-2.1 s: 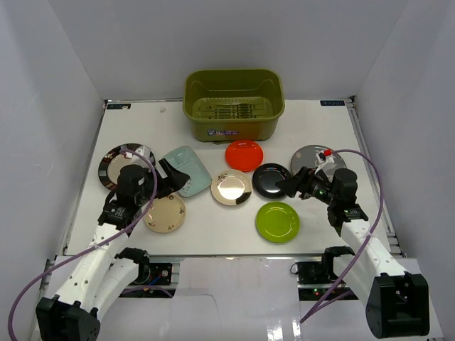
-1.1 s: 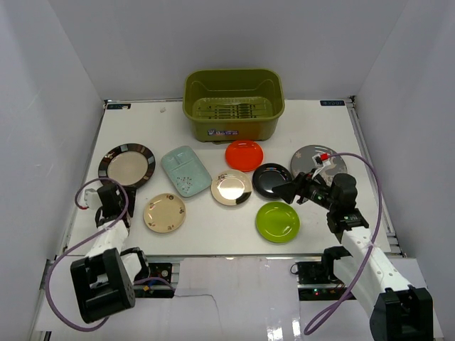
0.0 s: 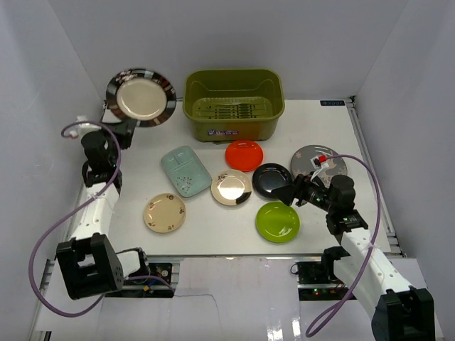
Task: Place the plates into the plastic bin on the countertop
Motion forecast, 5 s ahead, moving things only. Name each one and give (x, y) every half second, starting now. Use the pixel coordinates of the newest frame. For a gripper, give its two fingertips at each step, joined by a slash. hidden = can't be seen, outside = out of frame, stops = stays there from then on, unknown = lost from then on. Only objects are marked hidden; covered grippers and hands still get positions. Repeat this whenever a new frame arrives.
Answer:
dark-rimmed cream plate: (141, 97) (236, 89) (237, 108) (242, 110) stops
grey deer-pattern plate: (318, 168) (318, 168) (318, 168) (318, 168) (318, 168) (321, 155) (327, 116) (257, 91) (233, 104) (232, 111) (237, 112)
robot's left gripper: (136, 119)/(136, 118) (213, 89)/(213, 88) (218, 106)/(219, 106) (218, 103)/(231, 93) (207, 89)/(220, 83) (177, 157)/(194, 149) (148, 170)/(162, 157) (154, 176)/(165, 162) (161, 173)/(170, 161) (170, 167)/(173, 164) (163, 163)/(163, 162)
robot's right gripper: (271, 190)/(281, 188) (274, 190)/(284, 188) (277, 192)/(289, 191) (295, 180)/(313, 190) (333, 187)/(341, 204) (327, 185)/(327, 185) (345, 141)/(345, 141) (269, 89)/(269, 89) (251, 108)/(251, 108) (240, 110)/(253, 116) (241, 103)/(258, 105)

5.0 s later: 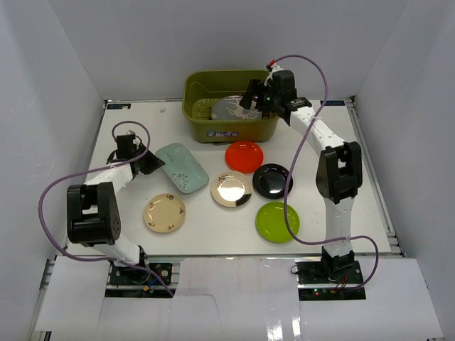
pale blue rectangular plate: (182, 168) (176, 136) (218, 83) (228, 100) (236, 107) (240, 109) stops
black plate: (272, 180) (272, 180) (272, 180) (272, 180) (272, 180) (272, 180) (271, 175) (276, 134) (249, 101) (225, 107) (210, 118)
cream plate with black patch: (231, 189) (231, 189) (231, 189) (231, 189) (231, 189) (231, 189) (230, 190) (230, 190) (229, 182) (225, 148) (224, 91)
robot's left gripper: (163, 163)/(163, 162) (154, 131)/(155, 130) (197, 73)/(198, 73) (210, 93)/(211, 92) (214, 102)/(225, 93) (204, 75)/(219, 67) (194, 163)/(208, 157) (208, 189)/(217, 185) (213, 187)/(213, 187) (202, 144)/(202, 144) (205, 92)/(205, 92)
robot's right gripper: (241, 103)/(258, 105) (258, 102)/(258, 102) (271, 156)/(271, 156) (280, 176)/(280, 176) (280, 187)/(291, 188) (283, 191)/(297, 197) (286, 188)/(286, 188) (303, 155)/(303, 155) (260, 95)/(260, 95) (240, 107)/(248, 109) (271, 116)/(272, 116)

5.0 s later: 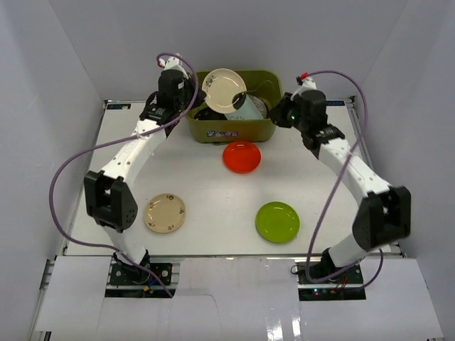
cream plate with black patch: (224, 91) (230, 96) (235, 106) stops
orange plate: (242, 156) (242, 156) (242, 157) (241, 164) (241, 147) (238, 115) (233, 103) (243, 111) (249, 110) stops
lime green plate: (277, 222) (277, 222) (277, 222) (277, 222) (267, 213) (253, 202) (233, 165) (217, 100) (229, 108) (243, 110) (243, 110)
beige floral plate: (164, 212) (164, 212) (164, 212) (164, 212) (164, 212) (164, 212) (164, 212) (164, 212) (164, 212) (167, 208) (190, 161)
robot's left gripper: (205, 94)/(205, 94) (211, 100)/(213, 99) (201, 96)/(218, 90) (217, 202)/(230, 200) (252, 218)/(265, 219) (259, 218)/(259, 218) (211, 156)/(211, 156) (201, 99)/(201, 99) (205, 111)/(216, 107) (179, 114)/(198, 110) (159, 157)/(181, 157)
robot's right gripper: (268, 112)/(269, 113) (268, 181)/(277, 184) (256, 166)/(262, 173) (256, 166)/(256, 166) (288, 142)/(288, 142) (278, 90)/(278, 90) (246, 105)/(248, 105) (265, 100)/(267, 100) (241, 172)/(245, 172) (192, 201)/(203, 201) (182, 209)/(182, 209)

